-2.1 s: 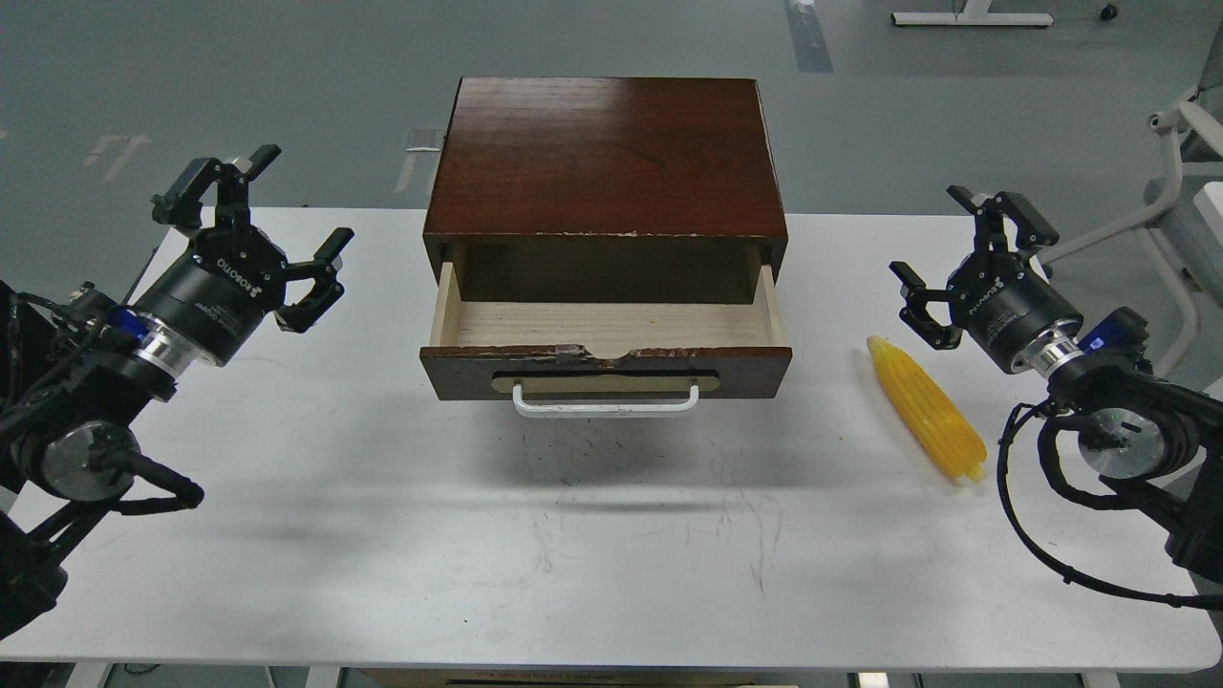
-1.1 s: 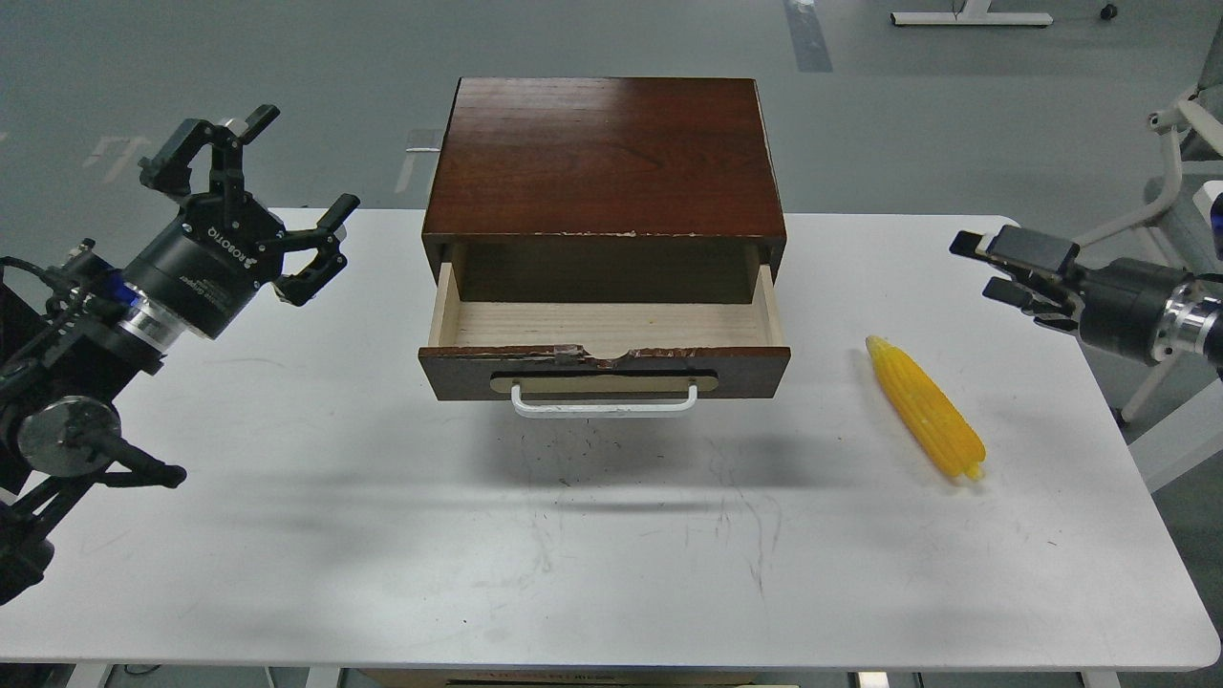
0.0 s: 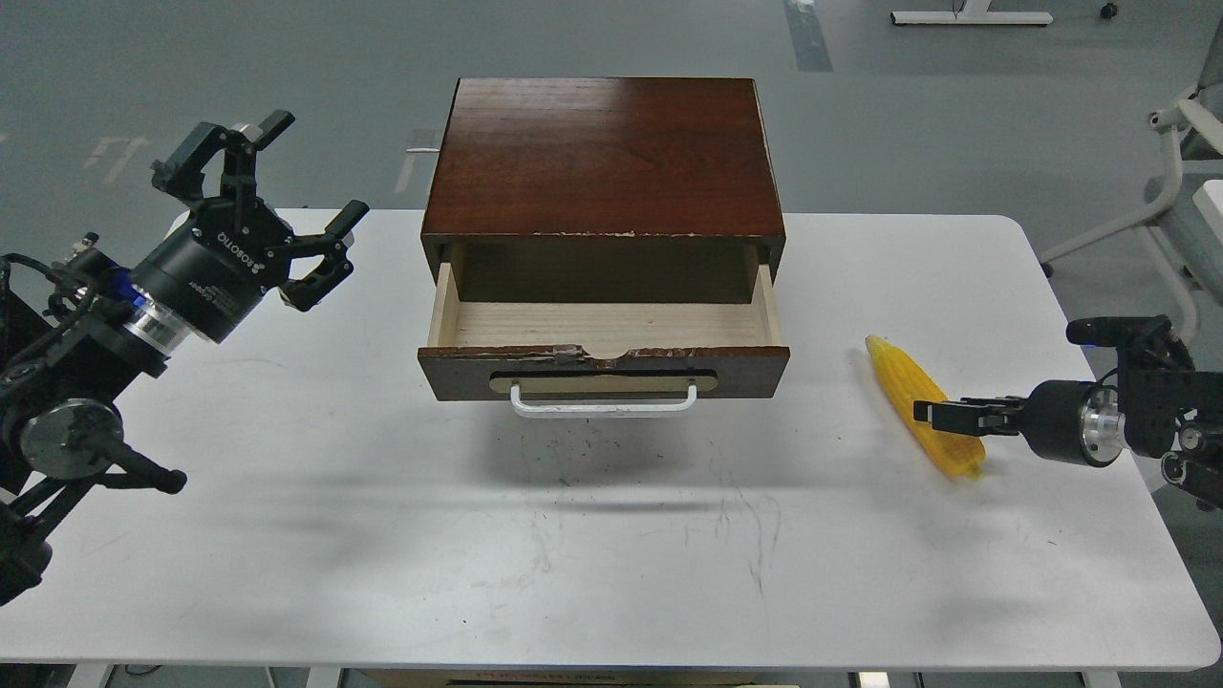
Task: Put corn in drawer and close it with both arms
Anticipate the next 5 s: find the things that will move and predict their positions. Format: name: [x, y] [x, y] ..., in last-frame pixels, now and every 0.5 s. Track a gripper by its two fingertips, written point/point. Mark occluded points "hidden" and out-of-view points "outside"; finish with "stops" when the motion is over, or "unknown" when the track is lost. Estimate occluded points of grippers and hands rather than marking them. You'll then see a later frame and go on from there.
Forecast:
yellow corn cob: [927, 407] [873, 285] [800, 120] [597, 190] [557, 280] [578, 309] [608, 315] stops
robot's left gripper: [274, 107]/[349, 189] [283, 113]/[354, 195] [287, 105]/[358, 188] [284, 97]/[357, 182] [280, 94]/[353, 179] [279, 93]/[352, 178] [278, 92]/[352, 177] [283, 93]/[356, 177] [289, 99]/[362, 183] [294, 106]/[363, 189] [419, 45]/[431, 108]
robot's right gripper: [919, 411]/[954, 409] [921, 370]/[927, 369] [863, 110]/[870, 108] [604, 215]/[610, 206] [592, 296]/[596, 280] [601, 342]/[614, 284] [602, 340]/[616, 280] [607, 125]/[664, 75] [903, 67]/[911, 128] [930, 181]/[896, 252] [919, 192]/[886, 262]

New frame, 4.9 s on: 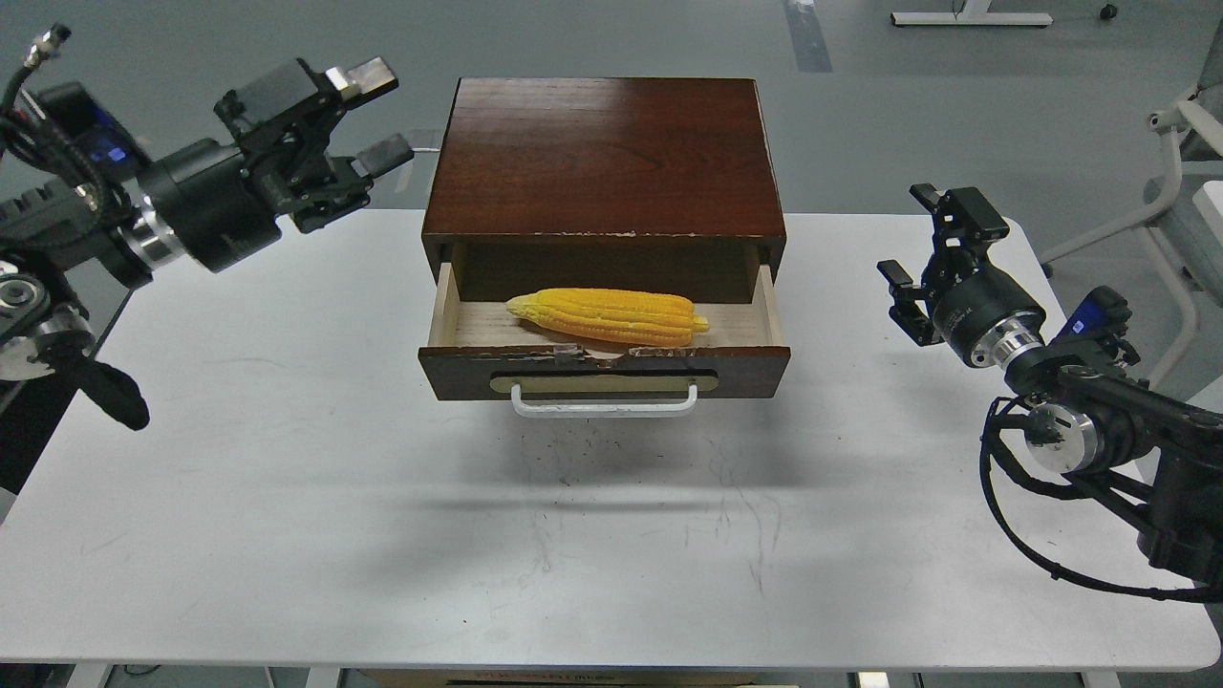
yellow corn cob: [608, 315] [608, 315] [608, 315] [608, 315] [608, 315] [608, 313] [608, 295] [604, 266] [604, 248] hidden hidden
wooden drawer with white handle: [604, 333] [604, 333] [604, 333] [604, 333] [604, 333] [604, 330] [602, 312] [600, 289] [600, 266] [600, 248] [601, 244]
robot's left gripper: [373, 63]/[396, 137] [655, 282]/[621, 246] [690, 495]/[690, 495] [637, 485]/[637, 485] [609, 437]/[609, 437] [593, 413]/[593, 413] [584, 388]/[584, 388] [585, 355]/[585, 355] [582, 326]/[582, 326] [562, 303]/[562, 303] [555, 299]/[555, 299]
robot's right gripper: [918, 190]/[885, 260] [922, 200]/[889, 270] [926, 210]/[895, 279] [927, 217]/[896, 286] [926, 219]/[895, 288] [926, 225]/[895, 293] [926, 229]/[896, 297] [936, 235]/[905, 302] [939, 245]/[908, 312] stops

